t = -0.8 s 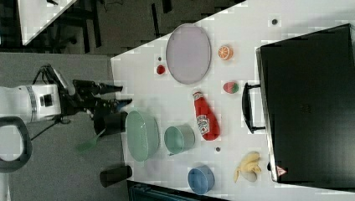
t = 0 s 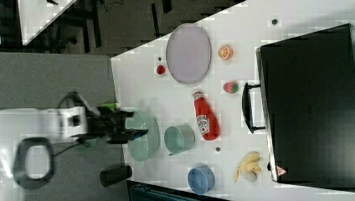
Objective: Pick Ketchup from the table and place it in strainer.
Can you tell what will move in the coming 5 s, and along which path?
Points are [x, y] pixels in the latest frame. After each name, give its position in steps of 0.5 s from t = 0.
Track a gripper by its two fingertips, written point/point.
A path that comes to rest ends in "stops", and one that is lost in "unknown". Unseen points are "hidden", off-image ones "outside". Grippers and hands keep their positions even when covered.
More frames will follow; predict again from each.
red ketchup bottle: [206, 118] [206, 118] [206, 118] [205, 118] [199, 120] [193, 121] [184, 123] [164, 128] [144, 132] [133, 136] [138, 139]
robot gripper: [134, 114]/[148, 132] [161, 117]/[170, 124] [187, 119]/[191, 119] [201, 120]/[202, 120] [198, 122]/[200, 123] [195, 125]/[198, 125] [188, 128]/[191, 128] [168, 133]/[171, 133] [148, 137]/[151, 138] [136, 141]/[139, 142] [140, 144]/[143, 144]

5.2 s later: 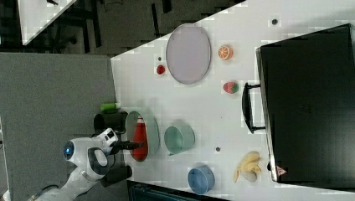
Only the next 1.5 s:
robot gripper: [141, 145]/[144, 144] [133, 123]/[142, 130] [125, 101]/[139, 115] [121, 89]/[138, 107]

